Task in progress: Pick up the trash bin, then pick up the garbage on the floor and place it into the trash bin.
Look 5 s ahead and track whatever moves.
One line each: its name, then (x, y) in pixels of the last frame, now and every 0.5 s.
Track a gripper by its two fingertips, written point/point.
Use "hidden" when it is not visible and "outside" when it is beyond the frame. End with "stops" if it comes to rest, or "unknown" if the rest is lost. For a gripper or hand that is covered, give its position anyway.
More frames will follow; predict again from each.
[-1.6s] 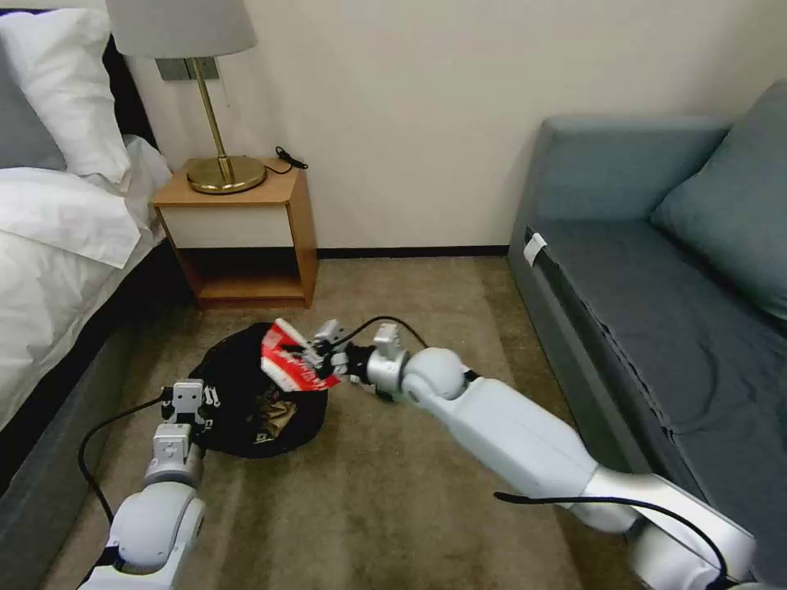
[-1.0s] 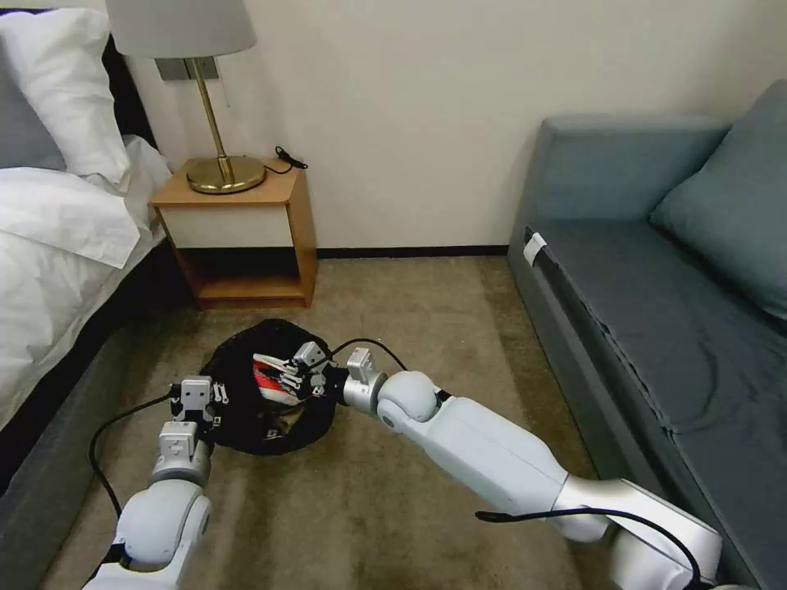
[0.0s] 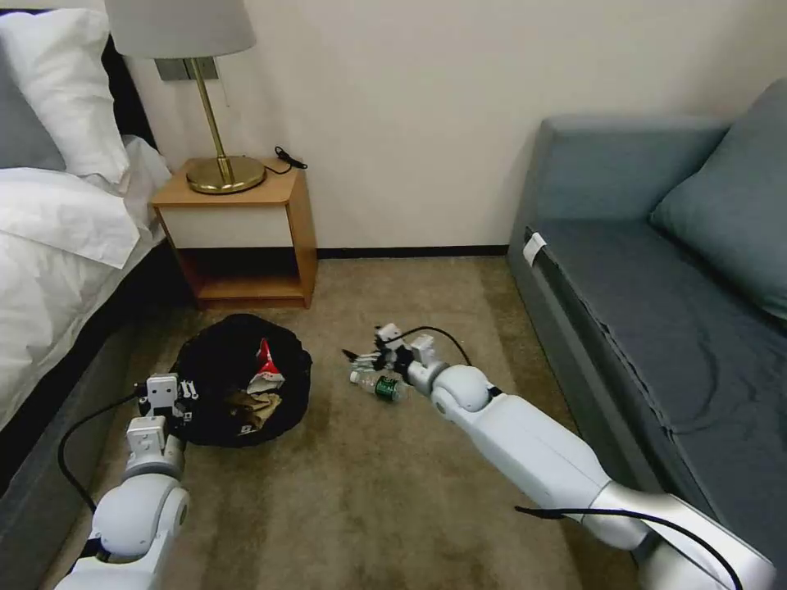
trash bin with black liner: (241, 381) (238, 381) (237, 381) (239, 381) (239, 382) (240, 383) (238, 384) (234, 387) (224, 384) stops
red and white wrapper: (266, 368) (263, 368) (261, 369) (262, 369) (263, 370) (263, 370) (261, 372) (256, 376) (247, 373) stops
plastic bottle with green label: (379, 386) (379, 386) (379, 388) (378, 395) (377, 406) (377, 417) (378, 431) (378, 447) (378, 454) stops
robot's left gripper: (181, 368)/(183, 368) (176, 369)/(179, 369) (179, 368)/(182, 368) (179, 369)/(181, 369) (180, 368)/(183, 367) (180, 370)/(183, 370) (178, 371)/(181, 371) (177, 375)/(180, 375) (159, 365)/(161, 365) (155, 365)/(157, 365) (162, 369)/(165, 369)
robot's right gripper: (377, 329)/(345, 352) (403, 344)/(371, 363) (404, 348)/(373, 368) (402, 352)/(372, 372) (401, 357)/(371, 378) (400, 363)/(371, 384) (398, 370)/(369, 392) (393, 381)/(365, 406) (373, 403)/(353, 436) (377, 434)/(363, 472) (386, 441)/(372, 479)

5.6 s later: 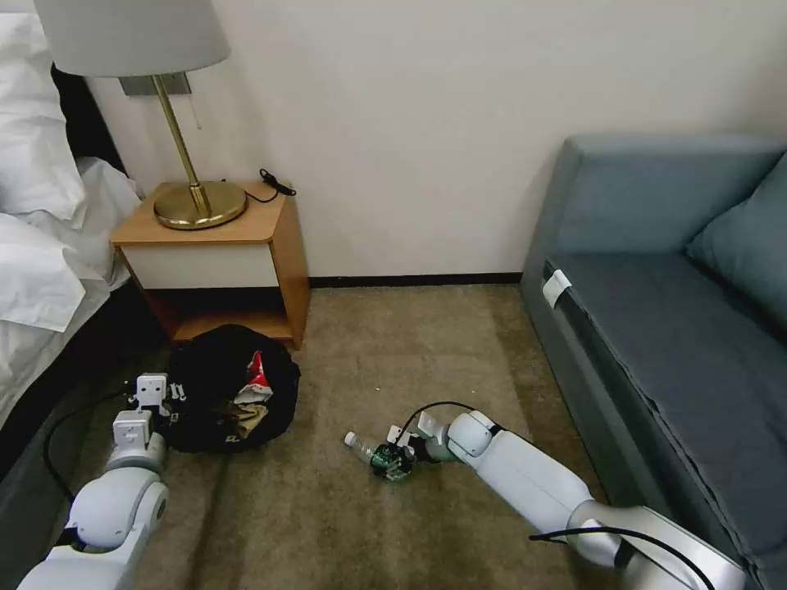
trash bin with black liner: (231, 388) (231, 388) (234, 388) (245, 380) (255, 376) (254, 377) (229, 399) stops
red and white wrapper: (255, 379) (255, 379) (257, 377) (268, 368) (279, 363) (279, 366) (259, 383) stops
plastic bottle with green label: (378, 455) (374, 456) (371, 397) (284, 333) (266, 347) hidden hidden hidden hidden hidden hidden
robot's left gripper: (171, 371)/(174, 371) (170, 373)/(173, 373) (172, 373)/(174, 373) (182, 361)/(185, 361) (194, 358)/(197, 358) (194, 361)/(197, 361) (160, 397)/(163, 396) (172, 427)/(182, 420) (109, 424)/(154, 406) (160, 338)/(221, 341) (238, 329)/(289, 333)
robot's right gripper: (389, 445)/(379, 471) (386, 456)/(383, 465) (381, 402)/(378, 408) (303, 341)/(298, 348) (285, 356)/(277, 367) (292, 351)/(268, 383) (380, 280)/(346, 303) (412, 287)/(378, 306) (442, 279)/(406, 290) (477, 305)/(442, 298) (465, 321)/(433, 310)

